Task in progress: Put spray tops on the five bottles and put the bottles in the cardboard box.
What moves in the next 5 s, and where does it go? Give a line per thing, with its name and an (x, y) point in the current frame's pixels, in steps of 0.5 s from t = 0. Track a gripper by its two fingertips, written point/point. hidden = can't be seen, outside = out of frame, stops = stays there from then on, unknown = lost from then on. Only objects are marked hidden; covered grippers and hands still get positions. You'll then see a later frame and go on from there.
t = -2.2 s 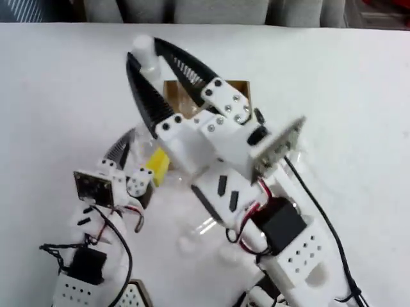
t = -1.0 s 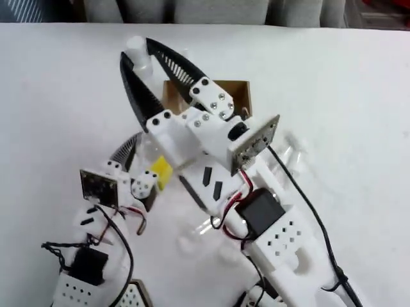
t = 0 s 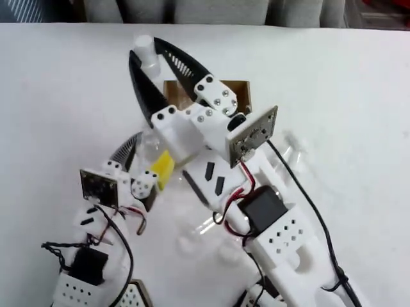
white spray top: (148, 58) (140, 67) (132, 76) (130, 83) (139, 107) (144, 114) (149, 115) (154, 116) (155, 115) (155, 116) (161, 122)
right gripper: (131, 50)/(154, 37) (122, 60)/(144, 46) (114, 71)/(133, 56) (113, 79)/(132, 64) (123, 103)/(139, 89) (129, 109)/(146, 97) (135, 110)/(152, 100) (141, 112)/(159, 103) (143, 110)/(161, 103) (143, 110)/(161, 104) (144, 113)/(164, 101)

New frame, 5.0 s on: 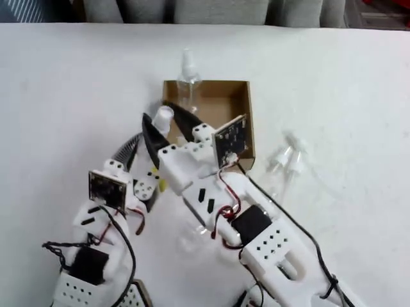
white spray top: (161, 122) (160, 123) (158, 124) (158, 124) (158, 124) (152, 123) (144, 122) (136, 121) (133, 120) (133, 118) (125, 117)
clear plastic bottle: (151, 151) (151, 151) (151, 151) (151, 151) (151, 151) (148, 149) (145, 147) (142, 144) (143, 143) (145, 142) (146, 138)
left gripper: (144, 132)/(177, 143) (144, 131)/(177, 143) (145, 131)/(177, 142) (145, 131)/(177, 143) (145, 131)/(177, 143) (139, 129)/(174, 138) (132, 127)/(169, 133) (125, 125)/(164, 127) (123, 124)/(164, 125) (123, 123)/(165, 123) (116, 122)/(163, 120)
right gripper: (144, 113)/(164, 101) (162, 114)/(184, 100) (186, 106)/(203, 98) (193, 96)/(200, 94) (175, 98)/(180, 96) (184, 98)/(189, 97) (200, 98)/(206, 97) (217, 97)/(223, 97) (246, 112)/(251, 112) (278, 130)/(282, 131) (297, 141)/(301, 143)

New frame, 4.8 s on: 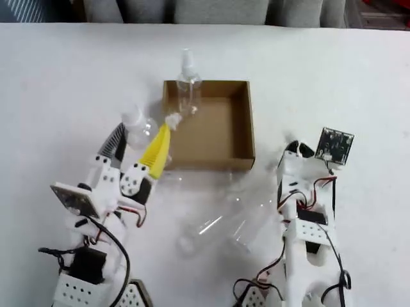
white spray top: (133, 118) (113, 115) (123, 97) (149, 81) (152, 84) (152, 85) (155, 86) (165, 84) (174, 83) (182, 85) (188, 91)
clear plastic bottle: (147, 141) (146, 133) (151, 122) (164, 118) (164, 120) (163, 121) (165, 121) (171, 120) (176, 119) (181, 121) (184, 126)
left gripper: (123, 122)/(166, 122) (106, 122)/(159, 116) (115, 105)/(165, 98) (144, 94)/(182, 94) (146, 98)/(183, 98) (145, 98)/(182, 98) (148, 97)/(184, 98) (156, 97)/(190, 98) (164, 96)/(196, 97) (170, 98)/(201, 100) (175, 103)/(207, 105)

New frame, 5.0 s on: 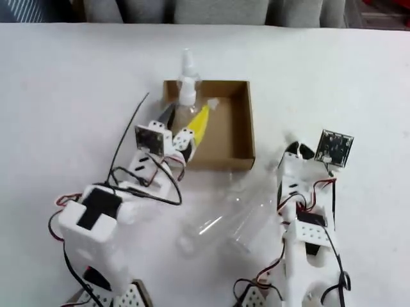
white spray top: (188, 91) (188, 91) (186, 93) (184, 97) (183, 103) (181, 109) stops
clear plastic bottle: (184, 126) (184, 126) (183, 127) (181, 128) (178, 131) stops
left gripper: (175, 103)/(207, 105) (175, 103)/(207, 105) (174, 104)/(205, 107) (174, 104)/(206, 112) (172, 104)/(204, 112) (171, 105)/(203, 113) (167, 109)/(199, 116) (160, 118)/(192, 125) (151, 126)/(185, 133) (133, 131)/(160, 133) (124, 144)/(130, 143)
right gripper: (297, 141)/(301, 143) (297, 141)/(301, 143) (297, 141)/(301, 143) (297, 142)/(301, 143) (297, 142)/(301, 143) (297, 142)/(301, 143) (297, 142)/(301, 143) (297, 142)/(301, 143) (297, 142)/(301, 143) (296, 143)/(301, 144) (291, 154)/(296, 155)

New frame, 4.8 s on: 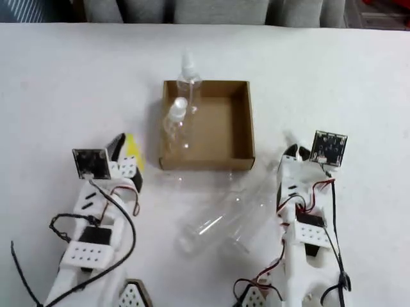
clear plastic bottle: (200, 182) (200, 182) (200, 182) (200, 182) (170, 182) (155, 179) (142, 176) (131, 174) stops
left gripper: (124, 133)/(130, 133) (123, 156)/(130, 155) (123, 166)/(130, 166) (119, 166)/(126, 166) (108, 176)/(115, 176) (108, 178)/(116, 177) (109, 178)/(118, 178) (110, 177)/(121, 174) (107, 170)/(133, 150) (108, 172)/(145, 145) (110, 173)/(144, 148)
right gripper: (296, 144)/(300, 146) (286, 166)/(291, 166) (265, 179)/(270, 178) (244, 180)/(249, 178) (205, 183)/(209, 181) stops

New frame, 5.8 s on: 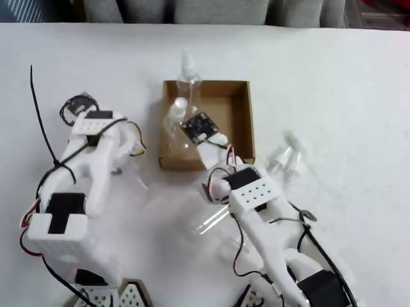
left gripper: (114, 174)/(142, 152) (115, 177)/(146, 174) (117, 177)/(149, 177) (114, 175)/(151, 173) (113, 172)/(154, 169) (115, 171)/(156, 166) (116, 175)/(155, 170) (118, 178)/(155, 174) (118, 175)/(150, 173) (117, 171)/(145, 170) (117, 168)/(143, 168)
right gripper: (204, 182)/(209, 180) (206, 182)/(210, 179) (206, 182)/(210, 179) (206, 182)/(210, 179) (206, 182)/(210, 179) (206, 182)/(210, 179) (206, 182)/(210, 179) (206, 182)/(210, 179) (213, 178)/(218, 176) (235, 173)/(239, 172) (289, 166)/(294, 166)

